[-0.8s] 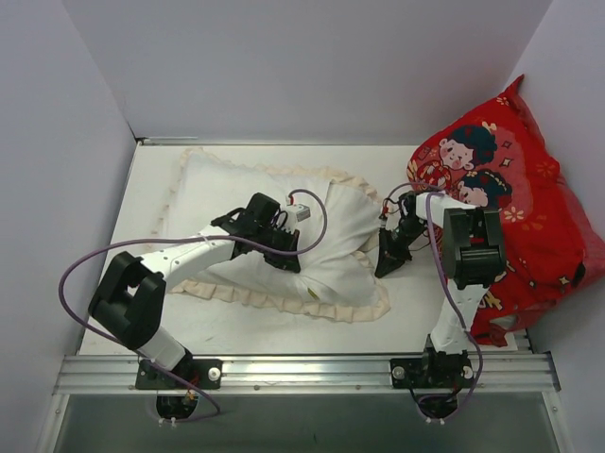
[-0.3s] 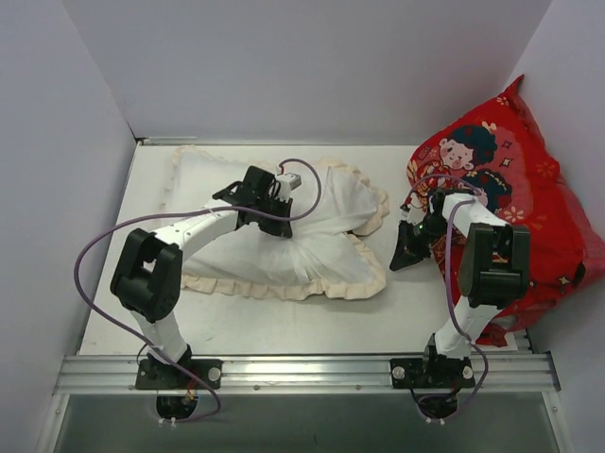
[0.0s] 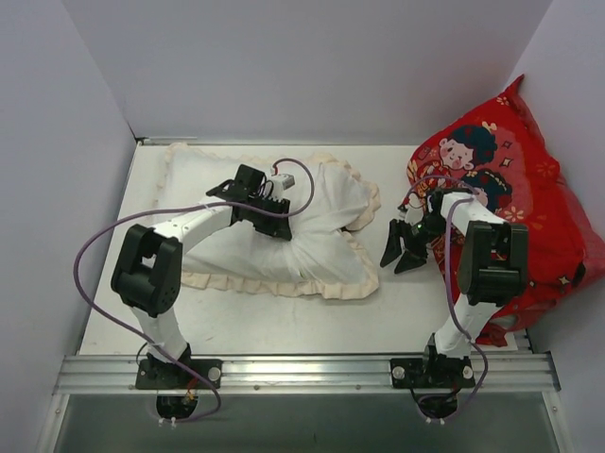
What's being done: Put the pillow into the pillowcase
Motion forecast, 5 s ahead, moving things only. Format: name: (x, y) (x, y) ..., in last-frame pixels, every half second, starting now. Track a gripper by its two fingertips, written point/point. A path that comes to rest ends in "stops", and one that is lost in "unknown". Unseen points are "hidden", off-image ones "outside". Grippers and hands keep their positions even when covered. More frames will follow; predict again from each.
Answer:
grey and white ruffled pillow: (263, 225) (259, 225) (258, 225) (258, 225) (260, 221) (273, 203) (270, 233) (286, 249) (300, 252) (299, 237) (298, 202)
robot's left gripper: (284, 234)/(291, 237) (164, 222)/(183, 222) (120, 274)/(141, 274) (121, 280)/(138, 281) (152, 267)/(152, 267) (134, 183)/(134, 183) (92, 163)/(92, 163) (160, 153)/(167, 155) (143, 183)/(171, 188) (197, 262)/(216, 264) (195, 189)/(217, 191)
robot's right gripper: (381, 266)/(394, 272) (356, 274)/(370, 280) (348, 269)/(363, 275) (352, 283)/(375, 289) (350, 263)/(352, 264) (373, 194)/(375, 194) (427, 196)/(431, 194) (394, 161)/(418, 165) (397, 209)/(429, 211) (366, 274)/(392, 271) (353, 210)/(379, 209)

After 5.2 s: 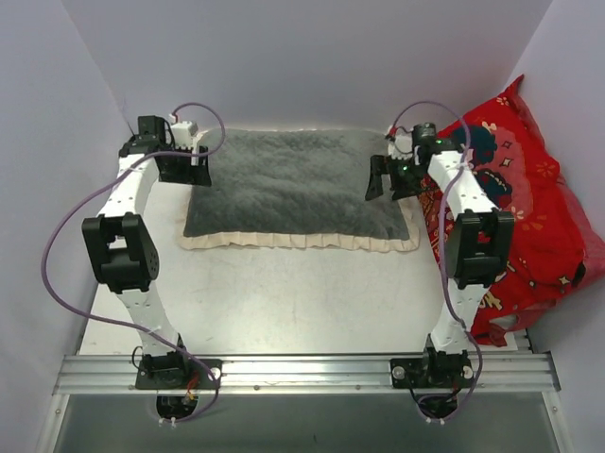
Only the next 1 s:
robot's left gripper: (185, 181)/(211, 183) (188, 196)/(217, 205) (189, 241)/(218, 250)
robot's right gripper: (367, 199)/(394, 198) (385, 236)/(416, 231) (384, 269)/(414, 264)

